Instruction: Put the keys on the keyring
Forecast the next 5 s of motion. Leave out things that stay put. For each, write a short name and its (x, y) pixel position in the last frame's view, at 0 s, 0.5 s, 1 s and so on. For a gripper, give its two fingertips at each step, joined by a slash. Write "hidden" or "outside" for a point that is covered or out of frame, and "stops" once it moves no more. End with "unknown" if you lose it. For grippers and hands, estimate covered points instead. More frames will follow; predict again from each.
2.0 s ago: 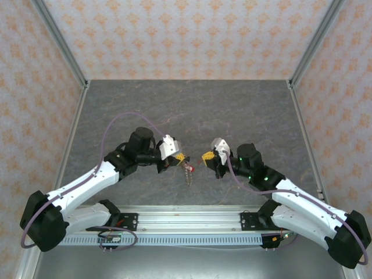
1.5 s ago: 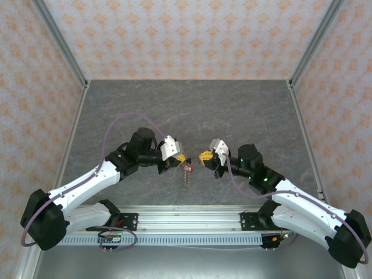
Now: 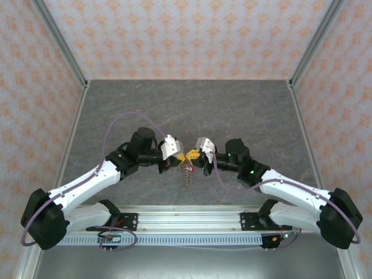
key with red head: (187, 159) (188, 158) (188, 157) (188, 157) (189, 156) (188, 155) (187, 154) hidden hidden hidden (206, 164)
robot's right gripper: (187, 156)/(187, 156) (188, 153)/(188, 153) (191, 152)/(191, 152) (191, 150)/(191, 150) (192, 150)/(192, 150) (191, 149)/(191, 149) (190, 150)/(190, 150) (202, 145)/(202, 145) (221, 154)/(221, 154) (216, 160)/(216, 160) (209, 156)/(210, 156)

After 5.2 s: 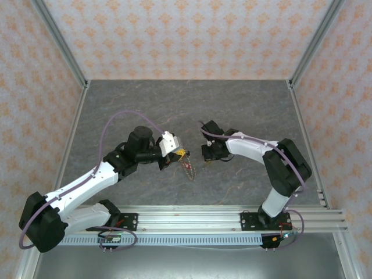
key with red head: (206, 164) (207, 166) (206, 166) (206, 165) (206, 166) (206, 166) (204, 161) (200, 147) (195, 152) (190, 157) (189, 157)
robot's right gripper: (208, 156)/(210, 156) (209, 158)/(211, 158) (209, 158)/(211, 157) (209, 157)/(210, 157) (209, 157)/(210, 157) (209, 157)/(210, 157) (210, 152)/(210, 152) (207, 142)/(207, 142) (195, 152)/(195, 152) (192, 156)/(192, 156) (189, 153)/(189, 153)

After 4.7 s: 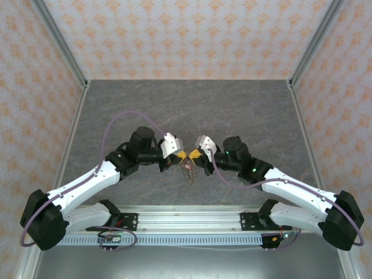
large metal keyring with red tag: (188, 169) (188, 168) (188, 167) (189, 166) (191, 165) (194, 164) (194, 163) (194, 163) (190, 165) (186, 166) (184, 167)
key with red head: (189, 159) (188, 156) (188, 154) (189, 153) (191, 152) (193, 151) (194, 152) (198, 151) (205, 156) (206, 163) (205, 169)
robot's left gripper: (186, 156)/(186, 156) (185, 155)/(185, 155) (185, 155)/(185, 155) (186, 155)/(186, 155) (187, 153)/(187, 153) (190, 152)/(190, 152) (191, 149)/(191, 149) (191, 149)/(191, 149) (187, 151)/(187, 151) (180, 152)/(180, 152) (178, 152)/(178, 152)
robot's right gripper: (191, 155)/(191, 155) (189, 151)/(189, 151) (193, 149)/(193, 149) (193, 149)/(193, 149) (195, 147)/(195, 147) (198, 147)/(198, 147) (200, 146)/(200, 146) (201, 147)/(201, 147) (211, 153)/(211, 153) (214, 152)/(214, 152) (208, 162)/(208, 162)

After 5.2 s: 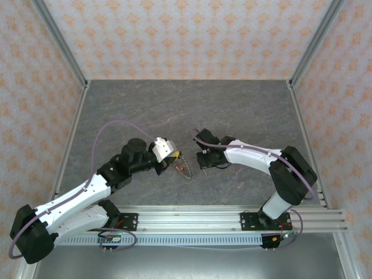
key with red head: (205, 171) (203, 171) (202, 171) (202, 171) (203, 171) (202, 171) hidden (191, 156) (195, 157) (210, 159) (215, 160)
robot's left gripper: (178, 153)/(178, 153) (179, 153)/(179, 153) (178, 153)/(178, 153) (178, 153)/(178, 153) (179, 153)/(179, 153) (179, 153)/(179, 153) (181, 156)/(181, 156) (183, 156)/(183, 156) (187, 154)/(187, 154) stops
robot's right gripper: (204, 163)/(206, 162) (201, 161)/(205, 160) (201, 161)/(206, 161) (203, 163)/(206, 163) (203, 163)/(205, 163) (204, 162)/(204, 162) (204, 151)/(204, 151) (195, 151)/(195, 151) (200, 154)/(200, 154) (214, 154)/(214, 154) (213, 157)/(215, 158)

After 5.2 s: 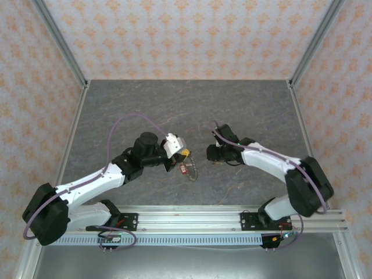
robot's left gripper: (189, 152)/(189, 152) (188, 154)/(188, 154) (188, 154)/(188, 154) (189, 152)/(189, 152) (187, 152)/(188, 154) (181, 151)/(183, 157) (186, 149)/(188, 157) (190, 152)/(191, 157) (191, 158)/(191, 158) stops
robot's right gripper: (210, 154)/(216, 154) (200, 155)/(202, 151) (193, 157)/(195, 151) (191, 153)/(192, 149) (192, 153)/(192, 153) (194, 155)/(194, 155) (193, 155)/(193, 155) (193, 155)/(193, 155) (192, 156)/(192, 156) (200, 155)/(202, 150) (214, 151)/(219, 150)

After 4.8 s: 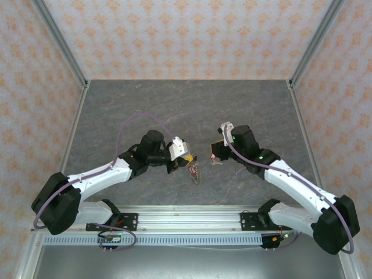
key with red head: (216, 160) hidden hidden hidden (198, 161) (194, 162) (192, 162) (191, 161) (193, 159) stops
robot's right gripper: (213, 145)/(216, 144) (213, 156)/(219, 156) (213, 159)/(215, 159) (215, 153)/(215, 153) (202, 155)/(202, 155) (196, 158)/(196, 158) (193, 159)/(193, 159) (193, 156)/(193, 156) (195, 153)/(195, 153) (194, 152)/(194, 152) (197, 151)/(197, 151)

